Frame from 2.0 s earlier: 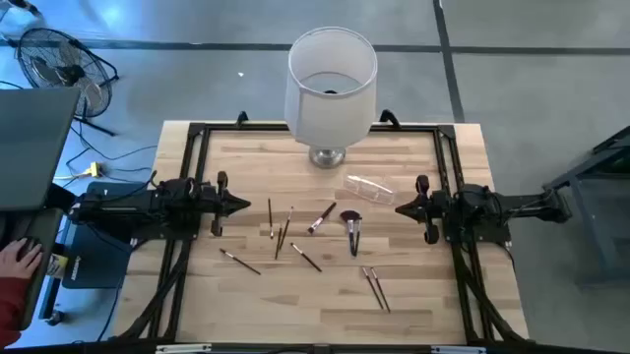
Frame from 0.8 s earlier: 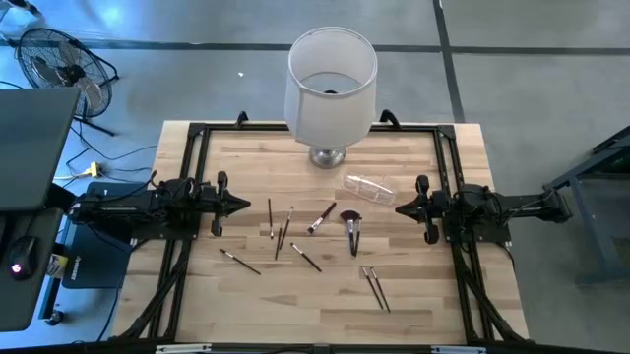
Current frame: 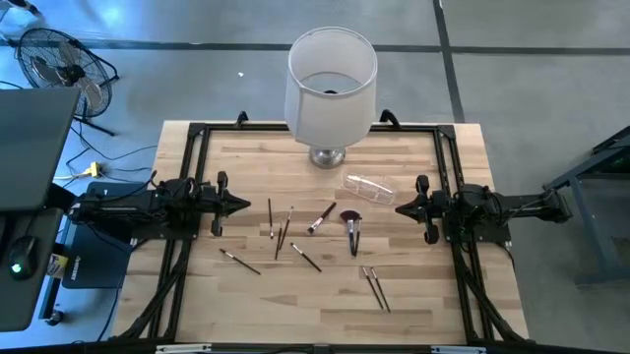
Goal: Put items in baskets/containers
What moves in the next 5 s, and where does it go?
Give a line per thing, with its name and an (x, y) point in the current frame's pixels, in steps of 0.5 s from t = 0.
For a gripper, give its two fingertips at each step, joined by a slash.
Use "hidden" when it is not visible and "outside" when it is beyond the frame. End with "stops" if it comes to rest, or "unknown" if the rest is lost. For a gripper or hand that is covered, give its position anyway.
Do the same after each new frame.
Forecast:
robot's right gripper: (396, 210)/(396, 210) (396, 210)/(396, 210) (396, 210)/(396, 210) (397, 208)/(397, 208) (393, 204)/(393, 204) (341, 214)/(341, 214) (336, 206)/(336, 206) (350, 220)/(353, 219) (345, 229)/(354, 227) stops

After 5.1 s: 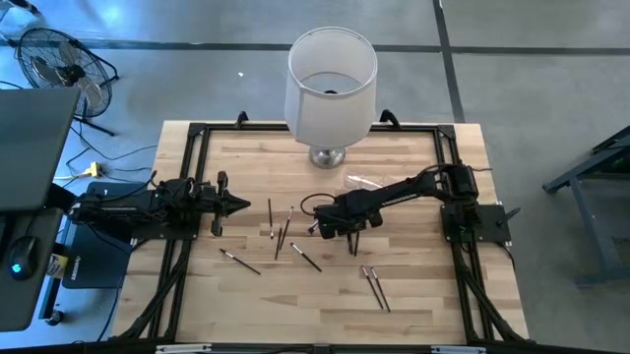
fan makeup brush: (348, 230) (346, 230) (330, 226) (352, 202) (371, 179) (377, 163) (374, 162) (369, 170) stops
robot's right gripper: (346, 232)/(351, 230) (344, 230)/(348, 229) (328, 223)/(332, 221) (353, 204)/(356, 204) (375, 176)/(377, 176) (374, 164)/(376, 163) (371, 164)/(375, 162) (368, 168)/(372, 166) (365, 171)/(369, 169) (369, 173)/(372, 171) (369, 174)/(374, 170)

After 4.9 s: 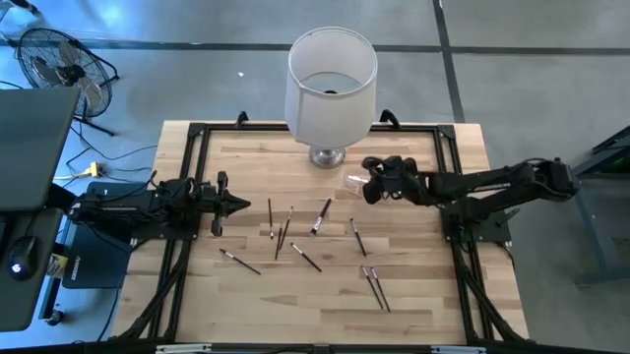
robot's left gripper: (251, 205)/(251, 205) (251, 205)/(251, 205) (251, 205)/(251, 205) (251, 205)/(251, 205) (251, 205)/(251, 205) (251, 205)/(251, 205) (251, 205)/(251, 205) (251, 205)/(251, 205) (250, 206)/(250, 206) (263, 196)/(263, 196) (274, 212)/(274, 212)
robot's right gripper: (370, 172)/(374, 170) (366, 176)/(374, 171) (354, 170)/(357, 167) (332, 189)/(336, 186) (332, 214)/(334, 212) (349, 246)/(349, 246) (354, 251)/(354, 251) (356, 257)/(356, 257) (366, 254)/(366, 254) (382, 251)/(382, 251) (394, 247)/(394, 247)

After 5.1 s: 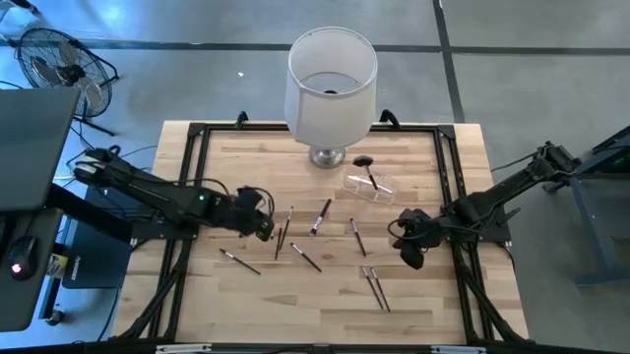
robot's left gripper: (268, 217)/(268, 217) (266, 231)/(266, 231) (273, 232)/(273, 232) (273, 233)/(273, 233) (256, 245)/(256, 245) (233, 254)/(234, 254) (229, 255)/(237, 254) (225, 259)/(233, 258) (234, 258)/(241, 257) stops

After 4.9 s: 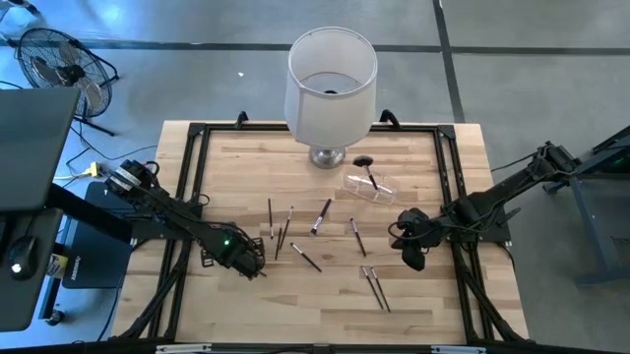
thin angled makeup brush: (246, 263) (246, 263) hidden (244, 269) (244, 268) (258, 260) (263, 263) (264, 265) (263, 265) (262, 263) (264, 259)
robot's left gripper: (236, 255)/(243, 254) (231, 259)/(239, 257) (234, 261)/(241, 259) (235, 257)/(241, 256) (240, 255)/(241, 256) (266, 238)/(266, 238) (266, 238)/(266, 238) (272, 233)/(275, 235) (275, 238)/(280, 242) stops

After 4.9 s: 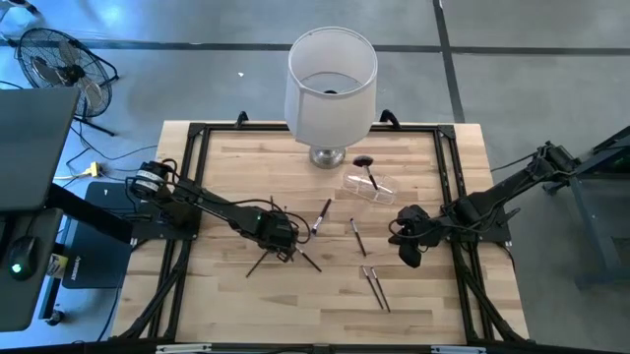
thin angled makeup brush: (261, 260) (277, 258) (287, 242) (311, 216) (334, 190) (352, 174) (361, 177) (363, 183) (363, 183) (360, 189) (354, 219)
table lamp with white shade: (331, 94) (331, 94) (331, 94) (331, 94) (331, 94) (335, 91) (354, 79) (349, 91) (334, 95) (333, 95) (328, 91)
robot's left gripper: (276, 241)/(277, 242) (287, 236)/(287, 236) (302, 213)/(302, 213) (315, 190)/(315, 190) (336, 176)/(336, 176) (355, 160)/(355, 160) (363, 170)/(363, 170) (363, 176)/(363, 176) stops

